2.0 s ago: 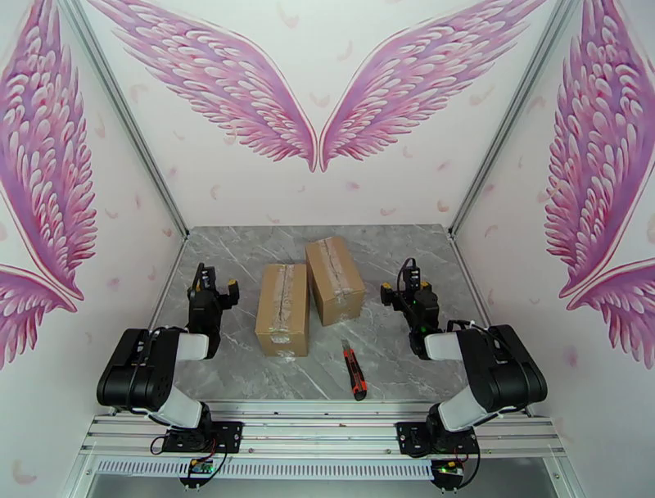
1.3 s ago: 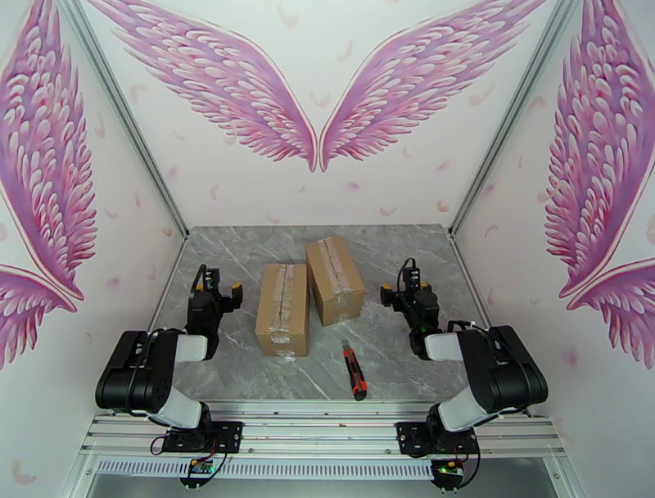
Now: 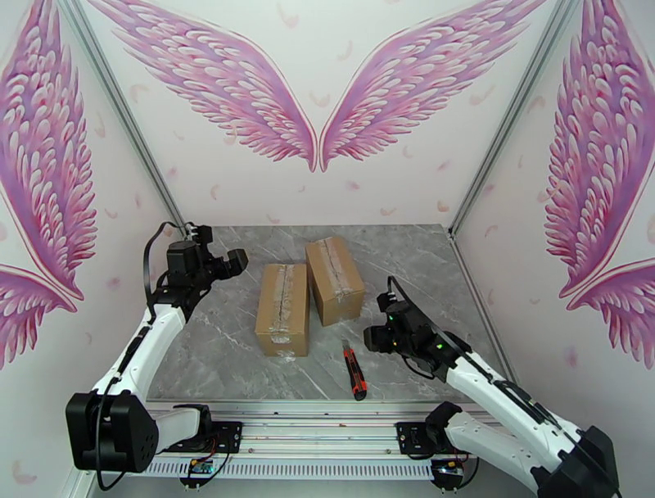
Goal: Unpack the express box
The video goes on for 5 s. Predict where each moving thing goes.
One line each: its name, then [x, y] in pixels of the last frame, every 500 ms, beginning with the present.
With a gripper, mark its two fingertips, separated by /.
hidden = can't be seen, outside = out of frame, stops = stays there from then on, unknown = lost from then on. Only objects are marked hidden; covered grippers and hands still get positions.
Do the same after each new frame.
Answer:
red and black utility knife: [354, 371] [354, 371] [354, 371] [355, 371] [353, 350] [349, 318] [339, 301] [335, 293] stops
left gripper: [216, 261]/[247, 259] [220, 263]/[251, 261] [222, 265]/[253, 264] [224, 265]/[254, 264] [227, 245]/[260, 249] [254, 232]/[285, 245] [291, 245]/[316, 263] [308, 255]/[329, 274] [305, 252]/[326, 271] [308, 255]/[327, 274] [322, 279]/[324, 285]
right gripper: [365, 337]/[398, 330] [346, 359]/[374, 352] [340, 366]/[368, 361] [347, 369]/[363, 366] [347, 347]/[358, 345] [343, 317]/[354, 313] [339, 309]/[348, 302] [337, 305]/[347, 296] [339, 302]/[349, 294] stops

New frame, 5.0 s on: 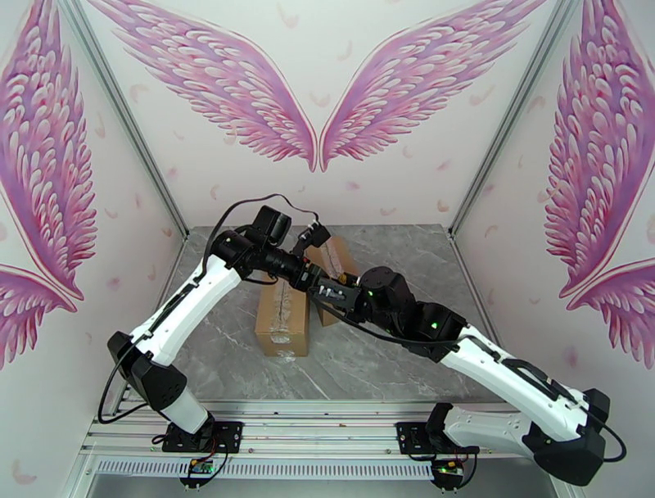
red and black utility knife: [332, 289] [332, 288] [341, 267] [350, 247] [365, 227] [376, 230] [375, 236] [373, 240] [368, 250] [330, 300] [312, 308]
left gripper: [322, 279]/[324, 285] [324, 279]/[326, 285] [332, 261]/[333, 266] [339, 242]/[340, 248] [351, 225]/[351, 230] [359, 229]/[359, 234] [359, 235]/[359, 240] [355, 237]/[358, 247] [275, 235]/[301, 244] [251, 278]/[272, 281] [259, 305]/[268, 306]
right gripper: [337, 299]/[346, 291] [330, 306]/[341, 277] [342, 293]/[360, 272] [355, 280]/[379, 266] [364, 262]/[385, 259] [381, 231]/[391, 230] [385, 224]/[391, 232] [386, 220]/[390, 234] [376, 228]/[380, 242] [323, 280]/[330, 281] [300, 292]/[308, 290]

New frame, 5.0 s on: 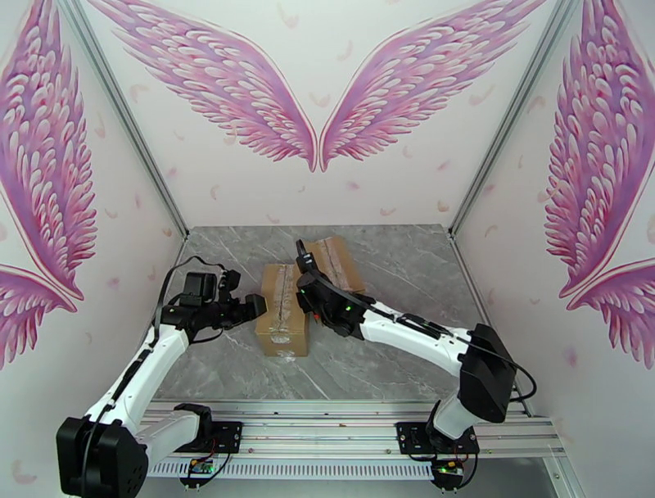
taped cardboard box: [283, 309] [294, 306] stops
red and black utility knife: [312, 308] [313, 291] [313, 287] [299, 276] [287, 266] [282, 266] [280, 270] [279, 274] [282, 278] [286, 284] [291, 293]
left gripper: [259, 305]/[268, 306] [288, 311]/[292, 316] [270, 279]/[275, 282] [266, 265]/[271, 268] [272, 269]/[275, 273] stops
right gripper: [300, 292]/[308, 290] [300, 275]/[308, 273] [303, 270]/[311, 267] [287, 257]/[295, 255] [273, 246]/[281, 245] [266, 245]/[274, 243] [264, 249]/[272, 247] [262, 253]/[271, 251] [265, 257]/[273, 255] [271, 264]/[279, 262] [278, 274]/[286, 272]

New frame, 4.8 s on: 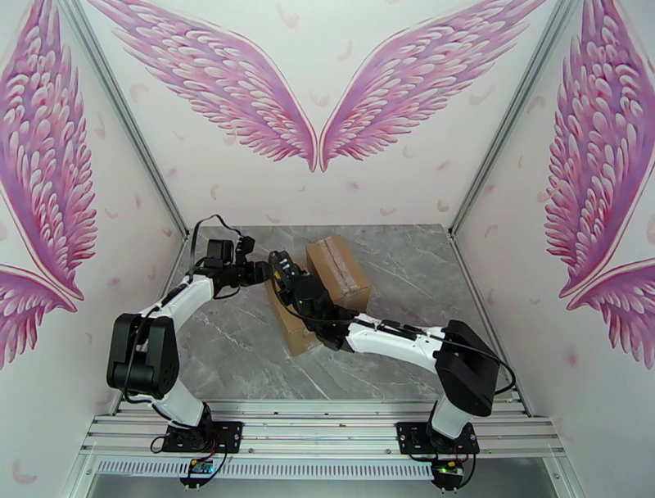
red and black utility knife: [289, 289] [296, 298] [304, 304] [312, 309] [327, 309] [344, 308] [351, 307] stops
left gripper: [272, 273]/[275, 277] [272, 272]/[275, 276] [272, 272]/[275, 276] [272, 272]/[275, 276] [269, 276]/[272, 280] [264, 282]/[267, 287] [269, 286]/[273, 301] [280, 287]/[285, 322] [294, 293]/[296, 337] [304, 294]/[302, 338] [307, 294]/[305, 337]
right gripper: [274, 270]/[283, 267] [283, 280]/[291, 278] [292, 286]/[300, 284] [302, 292]/[310, 290] [321, 292]/[329, 290] [342, 291]/[351, 288] [352, 292]/[360, 287] [353, 295]/[361, 288] stops

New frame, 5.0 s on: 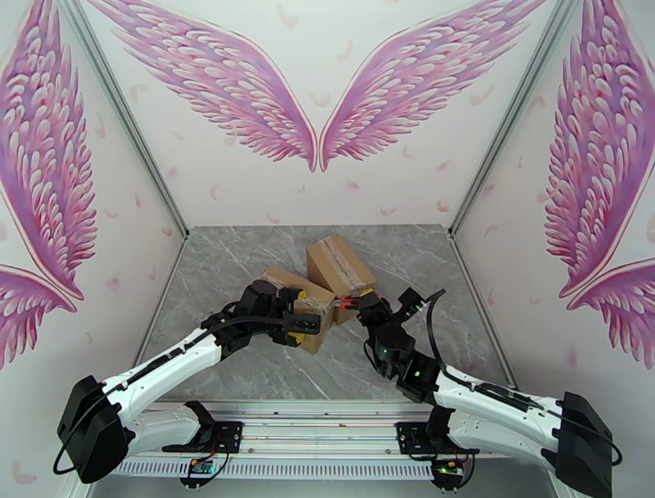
left gripper: [307, 294]/[305, 337] [305, 295]/[305, 337] [303, 296]/[305, 336] [304, 300]/[305, 335] [303, 303]/[306, 336] [301, 306]/[306, 338] [295, 304]/[303, 332] [269, 282]/[284, 297] [251, 274]/[269, 279] [254, 280]/[264, 283] [254, 283]/[261, 286]

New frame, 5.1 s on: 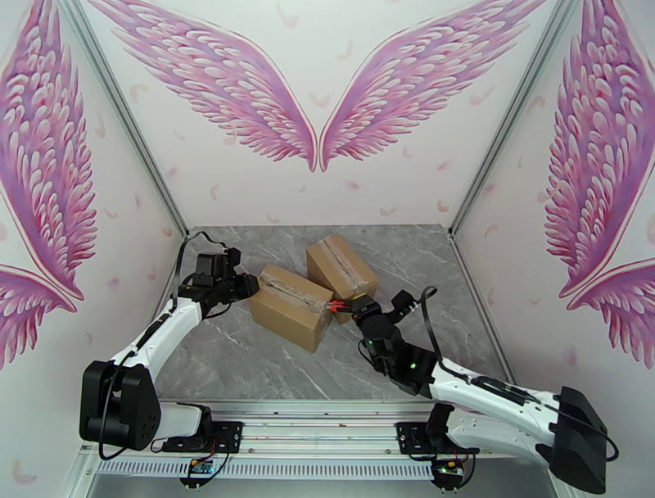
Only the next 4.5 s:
red and black utility knife: [346, 306] [353, 308] [354, 303] [354, 297] [351, 296] [348, 294] [349, 292] [355, 295] [336, 314] [331, 303]
left gripper: [254, 284]/[261, 287] [254, 284]/[261, 287] [253, 285]/[260, 288] [253, 285]/[260, 288] [253, 285]/[260, 288] [253, 284]/[260, 287] [252, 283]/[259, 286] [252, 276]/[258, 280] [262, 248]/[267, 252] [265, 271]/[269, 275]
right gripper: [352, 301]/[358, 295] [360, 302]/[366, 296] [359, 297]/[365, 291] [359, 292]/[365, 286] [356, 291]/[363, 285] [353, 290]/[359, 284] [356, 288]/[362, 282] [361, 286]/[367, 281] [332, 298]/[339, 296] [321, 286]/[330, 284]

